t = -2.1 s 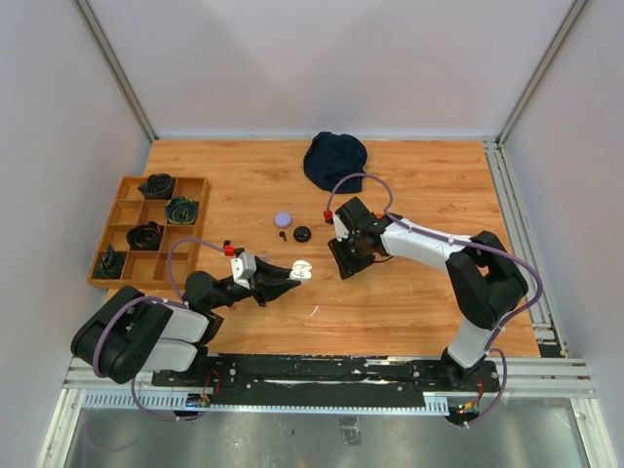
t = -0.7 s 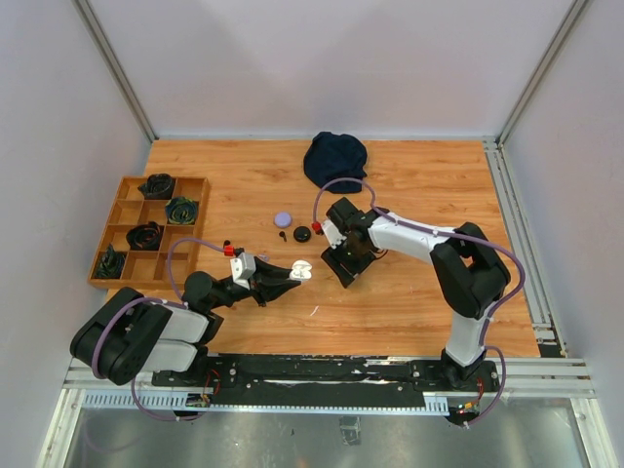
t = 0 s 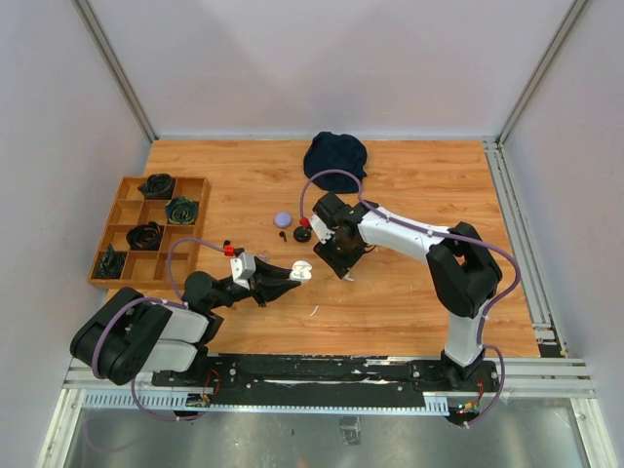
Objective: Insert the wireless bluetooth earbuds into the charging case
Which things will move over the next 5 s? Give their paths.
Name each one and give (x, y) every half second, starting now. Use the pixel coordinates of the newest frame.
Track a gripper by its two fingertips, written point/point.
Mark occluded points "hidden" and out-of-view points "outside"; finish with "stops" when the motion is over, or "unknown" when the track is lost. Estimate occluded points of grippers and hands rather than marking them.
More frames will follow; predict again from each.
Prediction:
white charging case: (301, 270) (301, 270) (300, 269) (299, 268) (295, 261) (292, 259) (290, 258) (287, 257) stops
robot's left gripper: (299, 275)/(300, 280) (299, 275)/(300, 280) (299, 275)/(300, 281) (297, 272)/(298, 278) (293, 264)/(295, 270) (291, 262)/(293, 268) (289, 261)/(292, 268) stops
robot's right gripper: (340, 277)/(349, 267) (344, 279)/(349, 273) (344, 277)/(347, 274) (337, 256)/(340, 253) (323, 248)/(326, 245) (302, 253)/(304, 250) (295, 251)/(297, 248) (288, 256)/(290, 252) stops

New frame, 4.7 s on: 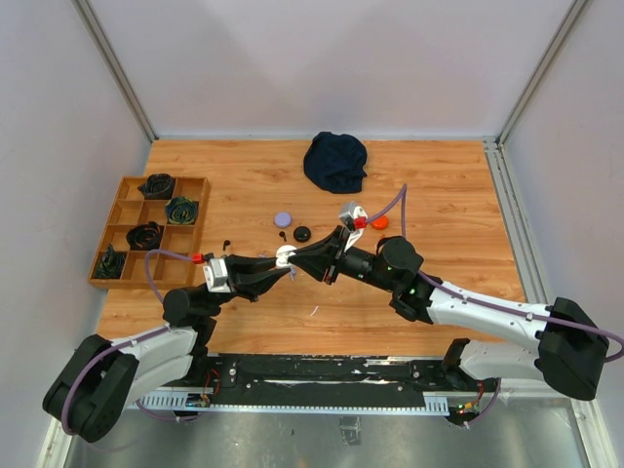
white charging case: (286, 256) (285, 255) (290, 263) (296, 271) (297, 271) (295, 265) (313, 265) (334, 274) (353, 290) stops
robot's left gripper: (287, 260)/(289, 266) (286, 260)/(288, 266) (290, 263)/(292, 269) (294, 274)/(295, 280) (295, 274)/(296, 281) (295, 265)/(296, 271) (304, 254)/(306, 258) (332, 282)/(335, 283) (352, 295)/(358, 295) (343, 290)/(358, 289) (313, 271)/(336, 273)
robot's right gripper: (288, 258)/(290, 254) (290, 258)/(294, 252) (289, 272)/(301, 244) (295, 287)/(300, 248) (298, 300)/(297, 262) (306, 300)/(306, 261) (326, 275)/(346, 242) (353, 261)/(384, 238) (360, 255)/(394, 236) stops

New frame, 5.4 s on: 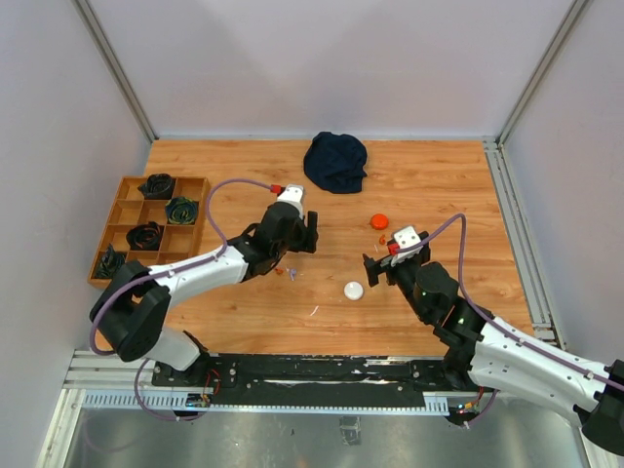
black charging case: hidden hidden (302, 234) (302, 235) (298, 241) (294, 246) (293, 249) (293, 249) (293, 248) (305, 241) (319, 240)
robot's left gripper: (292, 230)/(316, 234) (297, 218)/(317, 229) (298, 223)/(314, 235) (300, 225)/(312, 234) (295, 233)/(307, 239) (289, 240)/(305, 247) (287, 242)/(304, 248) (286, 243)/(303, 249) (285, 245)/(302, 247) (297, 236)/(313, 236) (314, 234)/(328, 233)
robot's right gripper: (365, 252)/(400, 235) (364, 254)/(398, 236) (364, 253)/(398, 235) (364, 253)/(398, 235) (363, 253)/(397, 235) (363, 253)/(398, 235) (363, 253)/(397, 235) (362, 254)/(396, 235) (354, 261)/(385, 239) (341, 269)/(369, 244) (332, 267)/(355, 241)

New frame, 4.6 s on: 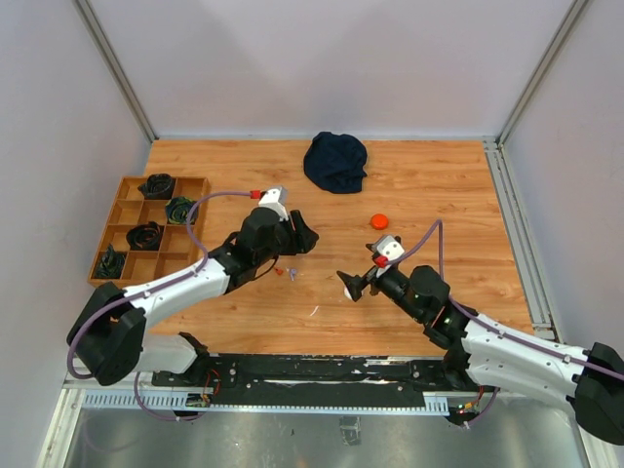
black charging case: (309, 239) (323, 240) (328, 240) (330, 239) (333, 238) (337, 235) (341, 233) (333, 247) (328, 257) stops
robot's left gripper: (301, 235)/(317, 234) (316, 235)/(330, 234) (322, 235)/(335, 234) (323, 234)/(335, 233) (322, 232)/(334, 232) (318, 234)/(333, 242) (316, 238)/(326, 255) (319, 246)/(324, 261) (324, 255)/(325, 266) stops
robot's right gripper: (338, 270)/(365, 244) (332, 265)/(354, 240) (327, 257)/(344, 239) (323, 244)/(336, 232) (326, 241)/(331, 236) (336, 235)/(342, 230) (342, 237)/(345, 231) (334, 253)/(335, 246) (331, 262)/(331, 255) (330, 263)/(330, 255) (335, 271)/(335, 252)

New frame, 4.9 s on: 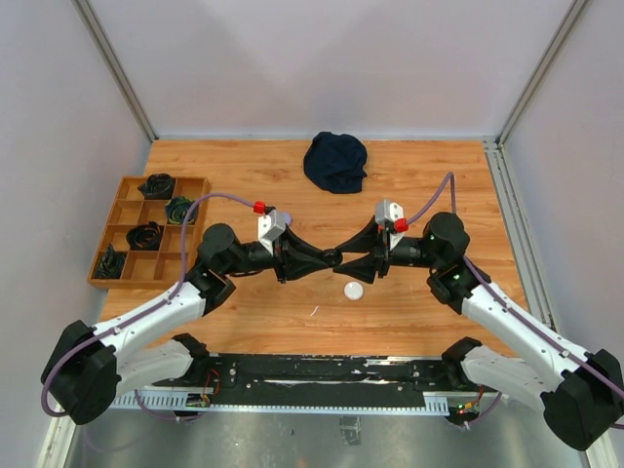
robot's left gripper: (326, 256)/(327, 263) (323, 255)/(325, 262) (322, 257)/(324, 264) (323, 258)/(324, 265) (321, 252)/(324, 267) (319, 246)/(325, 265) (315, 231)/(325, 248) (296, 220)/(319, 240) (257, 231)/(290, 236) (256, 237)/(287, 236) (270, 228)/(289, 228)
robot's right gripper: (334, 268)/(334, 250) (334, 273)/(334, 256) (330, 267)/(330, 255) (328, 266)/(328, 258) (328, 269)/(328, 261) (329, 269)/(329, 262) (329, 270)/(330, 262) (331, 267)/(332, 260) (333, 264)/(335, 257) stops

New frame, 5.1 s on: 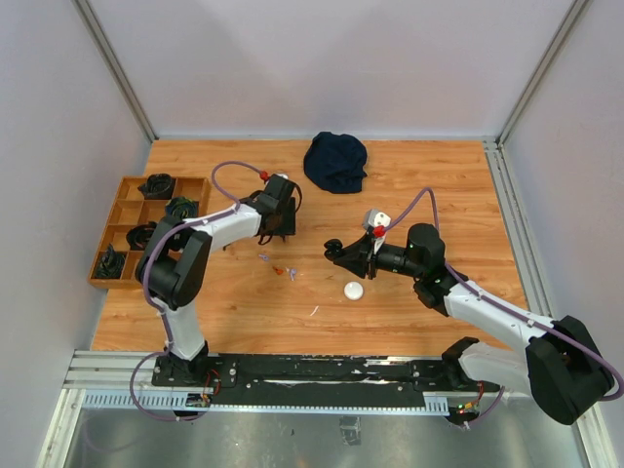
black charging case: (333, 250) (334, 250) (334, 249) (337, 249) (341, 248) (347, 248) (348, 246) stops
black earbud: (283, 236) (283, 236) (283, 239) hidden hidden (313, 245) (329, 247) hidden hidden hidden hidden
robot's left gripper: (272, 230)/(289, 229) (275, 233)/(286, 233) (279, 235)/(285, 235) (281, 234)/(288, 233) (296, 235)/(302, 235) (307, 234)/(314, 235) (322, 233)/(328, 234) (336, 242)/(342, 243) (338, 236)/(344, 237) stops
robot's right gripper: (334, 260)/(337, 253) (335, 260)/(337, 253) (335, 259)/(338, 253) (337, 260)/(340, 254) (341, 259)/(344, 252) (346, 257)/(349, 251) (347, 256)/(350, 249) stops

